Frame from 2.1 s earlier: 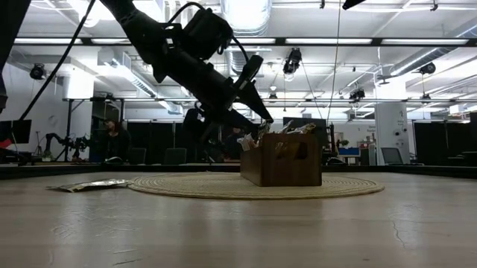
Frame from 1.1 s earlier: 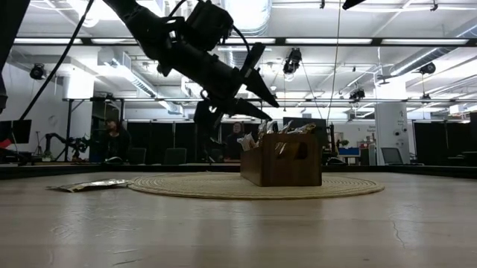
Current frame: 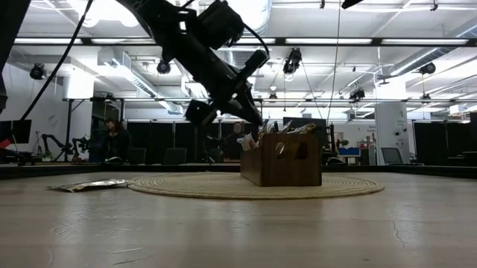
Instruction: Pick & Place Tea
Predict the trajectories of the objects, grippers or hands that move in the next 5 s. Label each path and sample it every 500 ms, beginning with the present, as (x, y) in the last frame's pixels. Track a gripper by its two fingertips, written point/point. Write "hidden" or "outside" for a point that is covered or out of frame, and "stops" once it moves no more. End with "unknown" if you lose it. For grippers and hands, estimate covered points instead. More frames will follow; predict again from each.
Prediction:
robot's left gripper: (260, 121)/(260, 121) (262, 134)/(262, 134) (273, 108)/(273, 108) (276, 99)/(276, 99) (280, 110)/(280, 110) (272, 94)/(272, 94) (270, 110)/(271, 107) (270, 118)/(270, 117) (269, 119)/(268, 118) (265, 115)/(265, 115) (269, 94)/(269, 94)

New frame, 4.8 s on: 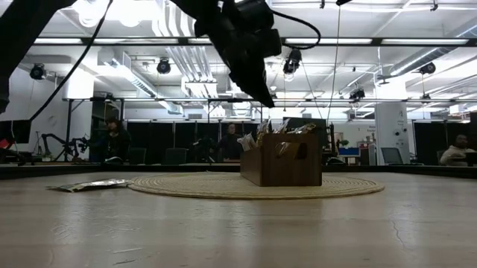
robot's left gripper: (268, 104)/(268, 104) (263, 89)/(263, 89) (243, 89)/(243, 89) (214, 63)/(214, 63) (201, 49)/(201, 49) stops
robot's right gripper: outside/(338, 3) (331, 2)/(336, 14) (307, 18)/(319, 33) (278, 58)/(297, 71) (260, 80)/(281, 92) (257, 98)/(277, 107) (250, 112)/(270, 121) (250, 113)/(270, 122) (253, 120)/(273, 129) (260, 127)/(268, 130) (260, 127)/(268, 130)

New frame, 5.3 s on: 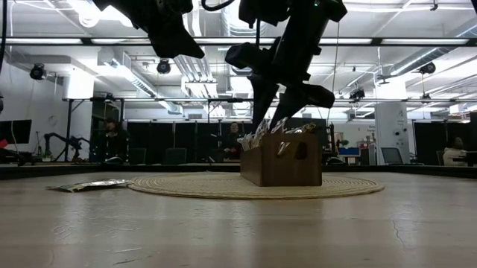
gold foil tea packet: (261, 137) (260, 137) (260, 137) (259, 134) (261, 122) (267, 107) (267, 105) (261, 120) (262, 127) (264, 131) (266, 135)
robot's right gripper: (256, 126)/(270, 131) (251, 124)/(262, 129) (255, 127)/(259, 128) (260, 127)/(260, 127) (264, 104)/(264, 104) (273, 85)/(273, 85) (272, 85)/(272, 85) (264, 100)/(264, 100) (269, 109)/(269, 109) (273, 114)/(273, 114) (271, 116)/(271, 116)

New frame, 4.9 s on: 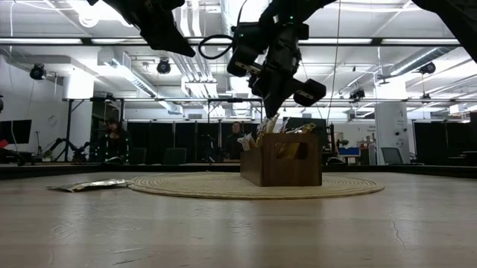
gold foil tea packet: (90, 185) (90, 185) (90, 185) (90, 185) (90, 185) (90, 185) (90, 185) (90, 185) (88, 183) (85, 180) (101, 143)
robot's left gripper: (192, 51)/(192, 51) (192, 51)/(192, 51) (192, 51)/(192, 51) (192, 51)/(192, 51) (191, 52)/(191, 52) (172, 66)/(169, 59) (131, 71)/(104, 55) (109, 108)/(68, 96) (89, 167)/(49, 167) (79, 194)/(53, 197) (68, 165)/(68, 165)
robot's right gripper: (270, 116)/(270, 116) (274, 119)/(275, 119) (272, 119)/(273, 120) (265, 114)/(276, 120) (250, 113)/(257, 118) (251, 80)/(256, 86) outside/(279, 15) outside/(308, 5) outside/(312, 12) outside/(311, 13) outside/(313, 9)

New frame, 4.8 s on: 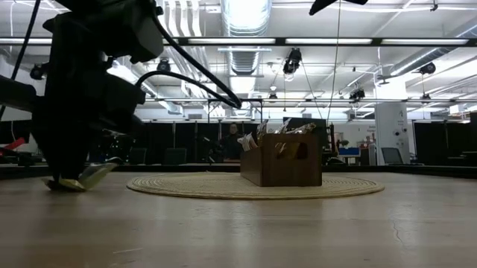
gold foil tea packet: (81, 179) (131, 89) (211, 68) (254, 66) (264, 91) (264, 117) (261, 133) (263, 129) (265, 126) (268, 126) (269, 128)
robot's left gripper: (66, 190)/(65, 190) (127, 94)/(127, 93) (226, 39)/(226, 39) (262, 47)/(262, 47) (265, 80)/(265, 80) (270, 109)/(270, 109) (262, 122)/(262, 122) (267, 116)/(267, 116) (267, 116)/(267, 116) (268, 119)/(269, 119) (268, 123)/(269, 115)
robot's right gripper: outside/(311, 13) outside outside outside outside stops

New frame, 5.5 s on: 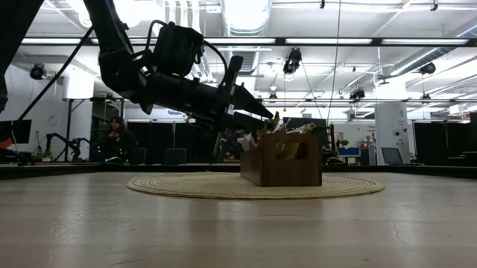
robot's left gripper: (268, 122)/(270, 114) (268, 122)/(270, 114) (267, 127)/(271, 110) (268, 124)/(272, 106) (265, 107)/(268, 90) (279, 94)/(282, 88) (265, 99)/(265, 99) (239, 106)/(239, 106) (204, 97)/(204, 97) (185, 93)/(185, 93) (184, 93)/(184, 93)
robot's right gripper: outside outside outside outside outside outside (343, 23)/(345, 27) (324, 76)/(324, 76) (304, 125)/(304, 125) (289, 136)/(289, 136) (283, 135)/(283, 135)

